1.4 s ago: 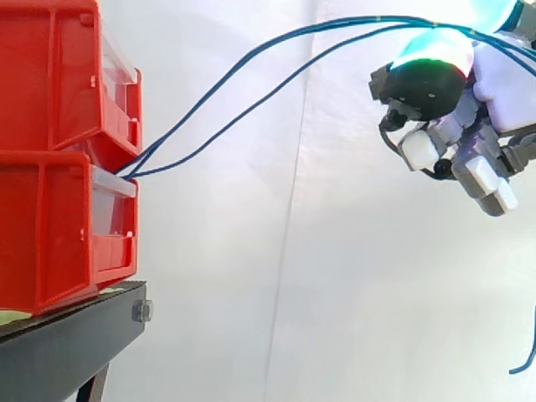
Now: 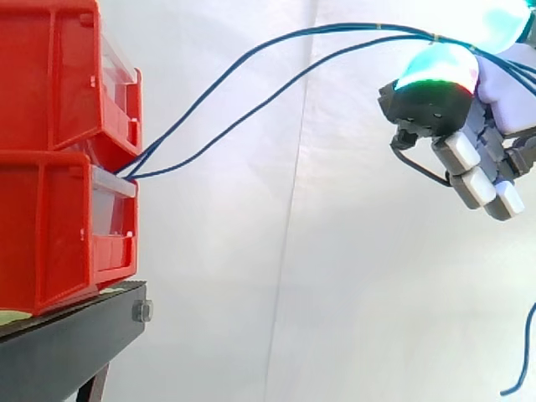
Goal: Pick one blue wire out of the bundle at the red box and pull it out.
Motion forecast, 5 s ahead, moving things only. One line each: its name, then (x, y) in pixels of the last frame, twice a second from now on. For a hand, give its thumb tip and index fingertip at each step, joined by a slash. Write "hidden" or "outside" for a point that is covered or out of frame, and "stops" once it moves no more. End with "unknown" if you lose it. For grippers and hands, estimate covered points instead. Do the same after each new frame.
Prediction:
blue wire: (352, 48) (355, 53) (358, 57) (358, 71) (338, 134) (269, 252) (225, 323) (218, 326) (223, 325) (230, 321) (229, 312)
blue wire: (343, 25) (346, 31) (349, 36) (351, 49) (329, 111) (239, 238) (184, 314) (182, 314) (191, 314) (206, 314) (232, 312)
blue wire: (343, 29) (346, 35) (349, 41) (351, 55) (335, 117) (271, 240) (228, 313) (215, 310) (222, 308) (231, 306) (234, 306)
robot hand with glowing fingertips: (482, 35)/(446, 57) (480, 43)/(446, 64) (479, 51)/(447, 70) (474, 58)/(442, 79) (458, 73)/(416, 106) (444, 127)/(410, 166) (388, 196)/(354, 233) (271, 290)/(225, 307) (241, 292)/(192, 306) (242, 292)/(191, 303) (272, 362)/(218, 365)

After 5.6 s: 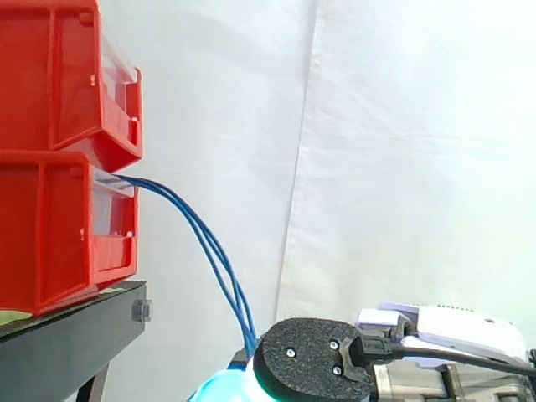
blue wire: (236, 301) (236, 306) (235, 311) (250, 298) (290, 259) (343, 154) (363, 128) (358, 134) (356, 116) (356, 109) (356, 104)
blue wire: (240, 301) (241, 306) (241, 311) (256, 296) (291, 252) (341, 148) (362, 124) (358, 130) (356, 112) (356, 104) (356, 100)
blue wire: (234, 306) (233, 307) (231, 309) (231, 310) (231, 310) (221, 307) (213, 306) (209, 306) stops
robot hand with glowing fingertips: (268, 398)/(230, 392) (276, 399)/(238, 396) (284, 400)/(246, 400) (300, 369)/(262, 370) (328, 285)/(287, 290) (387, 155)/(353, 170) (464, 128)/(441, 149) (504, 132)/(483, 154) (515, 105)/(492, 128) (511, 92)/(492, 120) (500, 85)/(484, 121)

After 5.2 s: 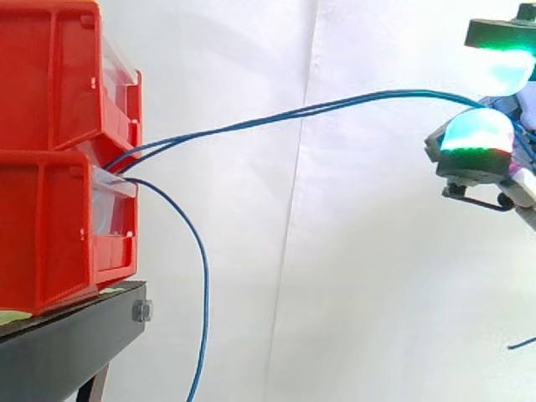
blue wire: (356, 102) (356, 89) (358, 87) (360, 92) (360, 93) stops
blue wire: (356, 98) (356, 82) (358, 77) (360, 86) (360, 88) (360, 85) (360, 85) (360, 91) (360, 102) (271, 189) (139, 312)
robot hand with glowing fingertips: (496, 82)/(482, 121) (462, 77)/(450, 105) (438, 64)/(432, 106) (441, 73)/(431, 111) (459, 102)/(431, 113) (469, 116)/(429, 116) (451, 74)/(430, 119) (445, 89)/(435, 117) (449, 93)/(433, 117) (465, 114)/(429, 117) (465, 106)/(426, 119)

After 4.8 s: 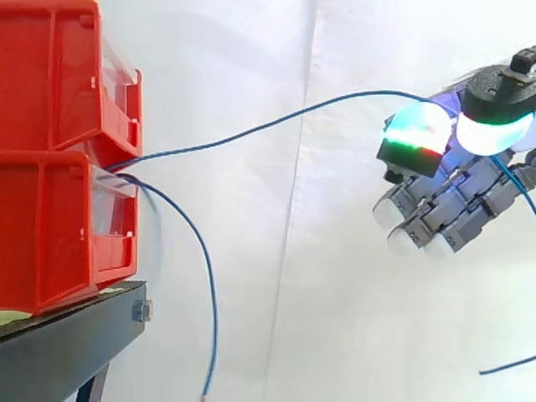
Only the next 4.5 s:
blue wire: (360, 94) (360, 101) (360, 106) (360, 108) (358, 118) (357, 127) (353, 137) (352, 143) stops
robot hand with glowing fingertips: (484, 141)/(425, 116) (444, 75)/(428, 121) (435, 92)/(434, 118) (431, 93)/(430, 118) (406, 104)/(405, 128) (382, 115)/(380, 138) (368, 126)/(367, 150) (367, 131)/(366, 156) stops

